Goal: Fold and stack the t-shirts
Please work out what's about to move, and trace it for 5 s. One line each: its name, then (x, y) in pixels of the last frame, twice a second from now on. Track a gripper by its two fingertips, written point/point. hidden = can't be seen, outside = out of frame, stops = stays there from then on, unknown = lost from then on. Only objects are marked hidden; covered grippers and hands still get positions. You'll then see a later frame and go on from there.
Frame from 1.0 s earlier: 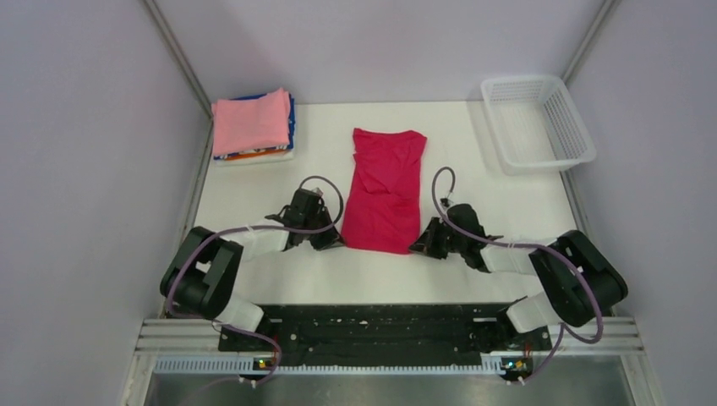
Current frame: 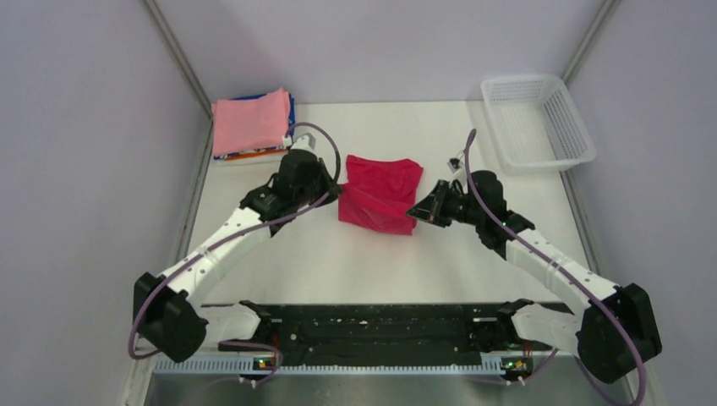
red t-shirt: (380, 195) (378, 189) (381, 185) (383, 183) (382, 195) (381, 216) (380, 231) (380, 231) (379, 228) (365, 213) (327, 170)
robot's left gripper: (341, 190)/(341, 190) (345, 153)/(345, 153) (358, 147)/(359, 147) (350, 144)/(371, 134) (363, 180)/(384, 170) (358, 220)/(377, 210) (336, 234)/(363, 225) (325, 238)/(353, 228) (355, 219)/(359, 218) (341, 202)/(341, 202) (304, 148)/(304, 148)
robot's right gripper: (407, 212)/(407, 212) (408, 182)/(408, 182) (414, 169)/(414, 169) (414, 148)/(429, 163) (384, 163)/(402, 174) (383, 209)/(401, 218) (400, 206)/(423, 213) (445, 207)/(471, 218) (454, 216)/(485, 226) stops

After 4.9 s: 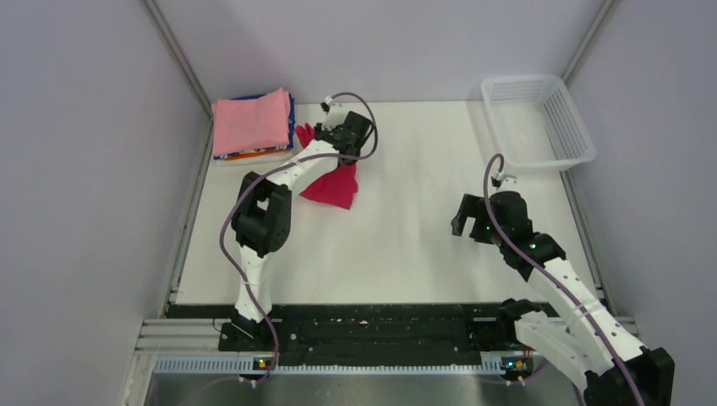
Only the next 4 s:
red t-shirt: (330, 174) (304, 141) (283, 114) (271, 99) (260, 106) (255, 114) stops
robot's left gripper: (309, 152)/(309, 152) (286, 119)/(287, 119) (281, 86)/(281, 86) (267, 76)/(268, 76) (250, 87)/(250, 87) (233, 98)/(238, 98) (214, 107)/(243, 100) (261, 142)/(291, 131) (283, 226)/(309, 215)

